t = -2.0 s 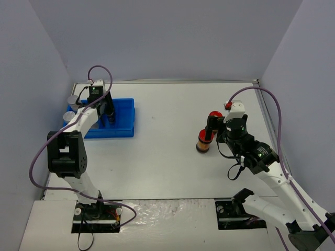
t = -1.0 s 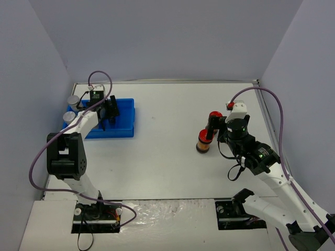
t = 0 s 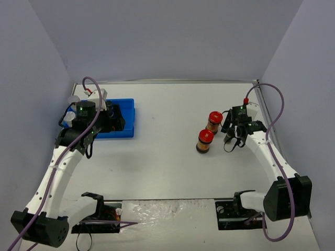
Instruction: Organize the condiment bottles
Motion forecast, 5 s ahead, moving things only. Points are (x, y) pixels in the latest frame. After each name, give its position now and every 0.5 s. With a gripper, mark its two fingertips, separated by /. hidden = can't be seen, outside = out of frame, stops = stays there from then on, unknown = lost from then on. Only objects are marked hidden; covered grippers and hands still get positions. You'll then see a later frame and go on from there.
black-capped spice bottle: (229, 136) (229, 136) (229, 132) (220, 110) (168, 125) (153, 142) (152, 144) (152, 144) (152, 144) (152, 144) (146, 138)
robot's left gripper: (107, 122)/(126, 122) (107, 129)/(125, 129) (106, 130)/(125, 130) (106, 129)/(125, 129) (100, 136)/(120, 136) (100, 144)/(119, 143) (103, 143)/(122, 141) (121, 139)/(138, 140) (141, 137)/(159, 140) (147, 141)/(161, 143) (149, 141)/(155, 142)
robot's right gripper: (228, 131)/(245, 137) (225, 130)/(240, 137) (229, 131)/(235, 134) (216, 100)/(223, 101) (158, 130)/(164, 127) (149, 144)/(154, 140) (143, 145)/(156, 136) (174, 123)/(193, 117) (200, 122)/(221, 122) (206, 125)/(227, 125) (205, 125)/(226, 126)

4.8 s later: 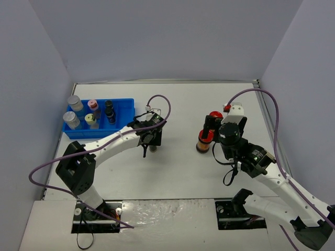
black-capped spice bottle: (152, 144) (133, 127) (117, 119) (109, 118) (110, 121) stops
robot's left gripper: (150, 142)/(156, 142) (131, 128)/(137, 127) (104, 114)/(111, 112) (104, 116)/(110, 115) (107, 121)/(113, 120) (104, 123)/(117, 121) (109, 115)/(127, 113) (173, 128)/(188, 137) (201, 134)/(213, 146) (201, 135)/(213, 145) (201, 137)/(209, 144)
robot's right gripper: (205, 125)/(226, 126) (205, 125)/(227, 125) (206, 125)/(227, 125) (206, 125)/(227, 126) (206, 127)/(227, 128) (206, 129)/(227, 129) (206, 127)/(227, 128) (214, 120)/(236, 123) (225, 124)/(247, 129) (229, 126)/(251, 132) (229, 127)/(251, 133)

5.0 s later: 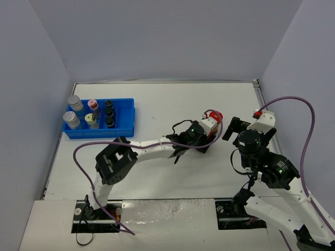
red-lidded sauce jar: (204, 140) (178, 138) (145, 114) (124, 100) (125, 103) stops
red-lidded sauce jar: (214, 122) (214, 122) (214, 122) (214, 122) (214, 122) (214, 122) (214, 122) (214, 122) (214, 122) (212, 122) (184, 133)
robot's left gripper: (202, 137)/(210, 144) (173, 135)/(182, 140) (141, 112)/(152, 114) (117, 97)/(128, 96) (120, 102)/(130, 102) (123, 104)/(133, 104) (121, 100)/(133, 99) (118, 97)/(134, 96) (119, 103)/(136, 104) (119, 129)/(137, 133) (119, 130)/(137, 133)
robot's right gripper: (229, 127)/(251, 133) (227, 127)/(249, 133) (217, 127)/(239, 131) (213, 128)/(235, 130) (214, 128)/(235, 131) (212, 130)/(233, 132) (210, 130)/(231, 132) (209, 129)/(230, 131) (211, 118)/(229, 120) (204, 119)/(219, 120) (178, 129)/(189, 126)

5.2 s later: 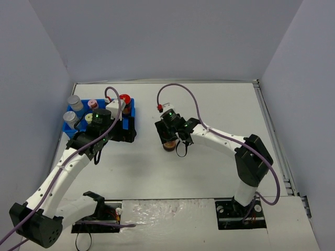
red-lidded sauce jar: (169, 139) (167, 141) (167, 142) (167, 142) (167, 142) (155, 134) (127, 111) (122, 113) (124, 115) stops
robot's left gripper: (118, 130)/(136, 134) (119, 131)/(136, 134) (142, 130)/(159, 137) (162, 134)/(176, 144) (164, 140)/(174, 148) (156, 137)/(166, 143) (114, 110)/(126, 109) (118, 115)/(129, 114) (121, 118)/(131, 117) (119, 113)/(134, 111) (115, 109)/(133, 107)
robot's right gripper: (164, 138)/(174, 133) (154, 133)/(171, 125) (203, 110)/(224, 110) (220, 119)/(241, 121) (219, 121)/(240, 123) (217, 122)/(237, 125) (212, 122)/(232, 124) (211, 123)/(231, 125) (211, 123)/(230, 125) stops

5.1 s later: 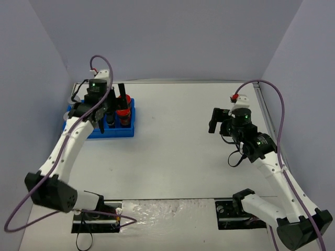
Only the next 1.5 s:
robot's left gripper: (108, 105)/(127, 103) (70, 133)/(94, 129) (55, 160)/(79, 153) (49, 167)/(74, 158)
robot's right gripper: (210, 123)/(230, 125) (230, 117)/(252, 117) (242, 131)/(265, 132) (244, 135)/(267, 136)

